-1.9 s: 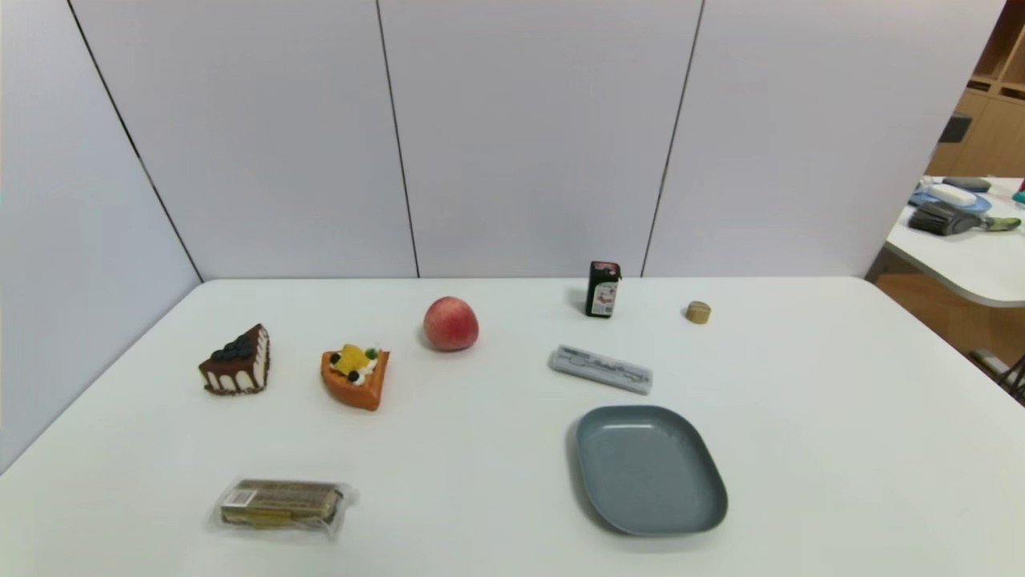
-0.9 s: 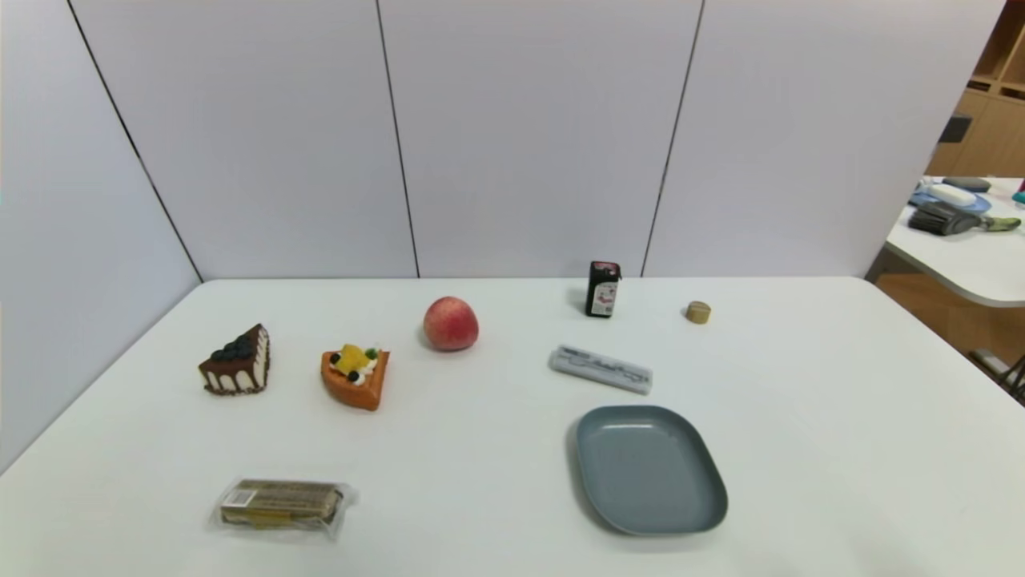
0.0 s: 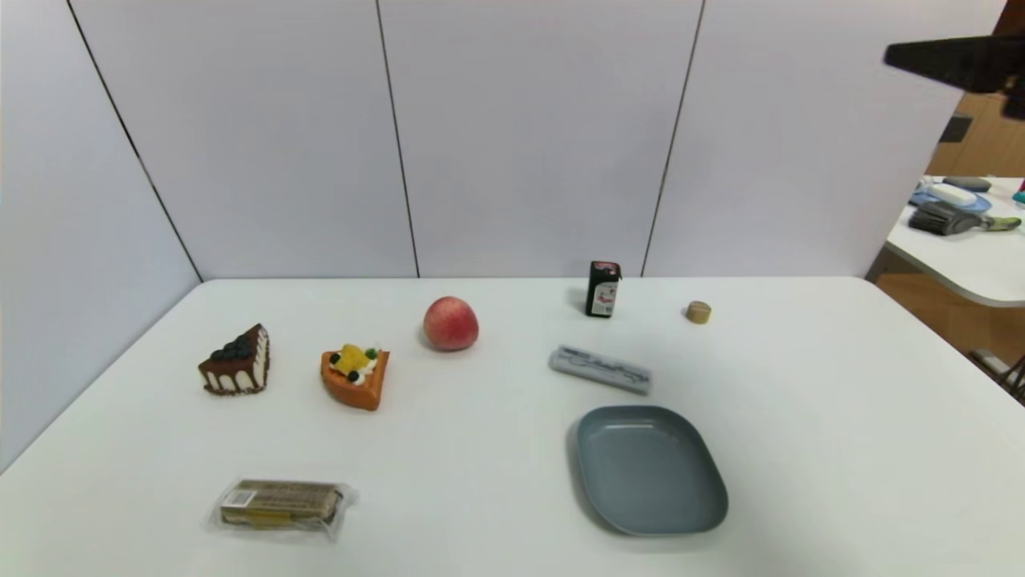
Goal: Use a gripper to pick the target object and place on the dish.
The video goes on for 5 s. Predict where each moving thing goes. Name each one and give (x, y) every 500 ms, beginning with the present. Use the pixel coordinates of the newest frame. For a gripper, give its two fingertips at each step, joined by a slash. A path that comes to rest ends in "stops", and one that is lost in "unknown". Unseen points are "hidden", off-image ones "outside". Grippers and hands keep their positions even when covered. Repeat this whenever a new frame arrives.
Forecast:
small round tan chocolate: (698, 313) (698, 313) (698, 313) (698, 313) (698, 313) (698, 313) (698, 313) (698, 313) (698, 313) (724, 280) (753, 242)
robot's right gripper: (876, 45)/(988, 33) (703, 215)/(783, 199) (669, 280)/(738, 276) (676, 283)/(743, 284) (669, 300)/(734, 304) (667, 309)/(731, 312) (666, 310)/(729, 312) (671, 310)/(723, 312) (689, 311)/(705, 312) (686, 309)/(702, 309) (702, 265)/(720, 264)

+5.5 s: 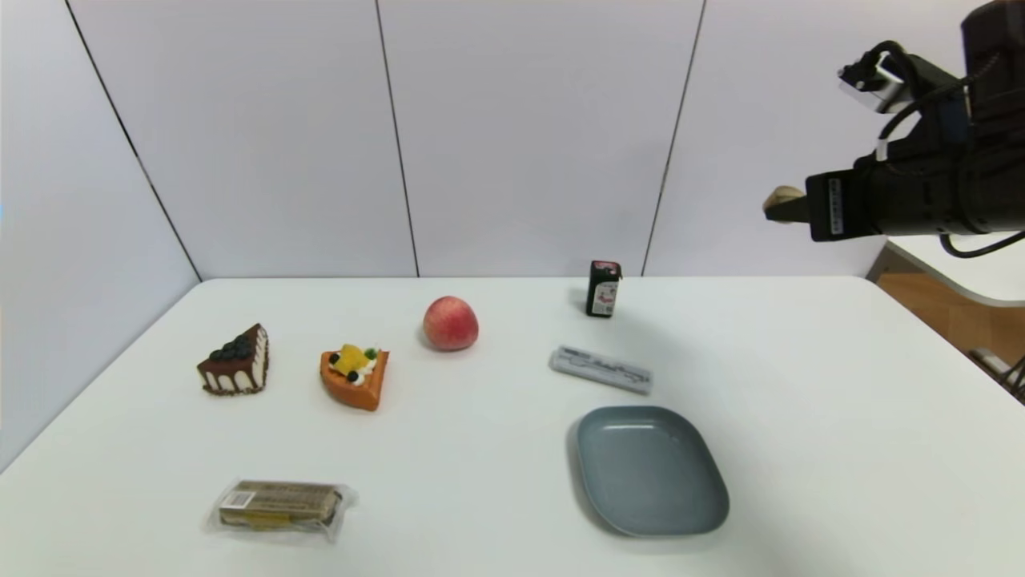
small round tan chocolate: (785, 202) (803, 327) (776, 419) (713, 448) (641, 446) (635, 444) (633, 452) stops
robot's right gripper: (773, 206)/(795, 202) (803, 318)/(821, 309) (777, 466)/(787, 449) (696, 468)/(706, 451) (631, 459)/(642, 445) (623, 456)/(635, 442) (618, 472)/(643, 442) (611, 460)/(651, 414) (635, 323)/(693, 281) (775, 161)/(875, 135) (923, 74)/outside

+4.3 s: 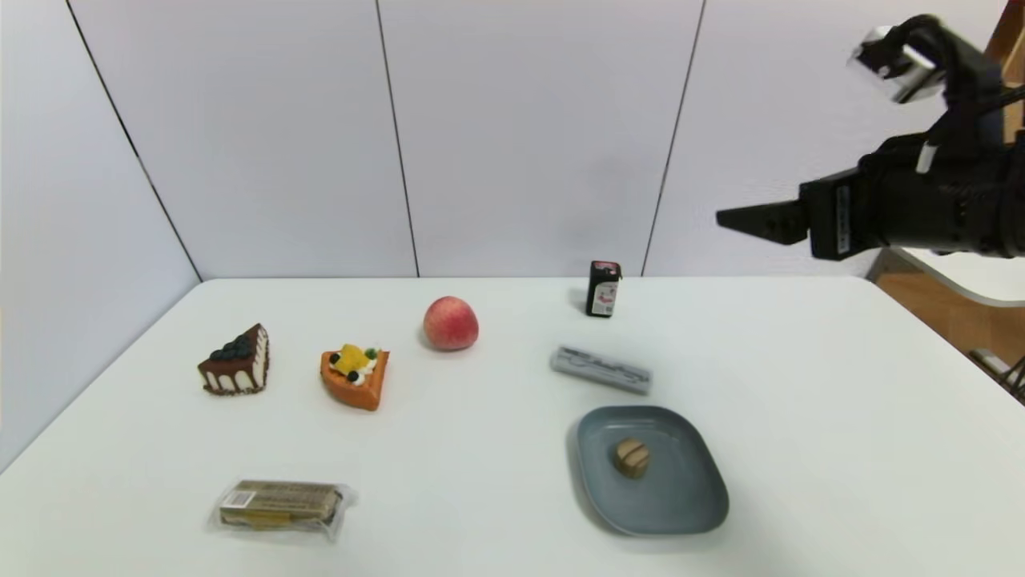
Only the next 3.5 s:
robot's right gripper: (719, 207)/(805, 176) (877, 88)/(992, 72) (1023, 115)/outside outside outside outside outside outside

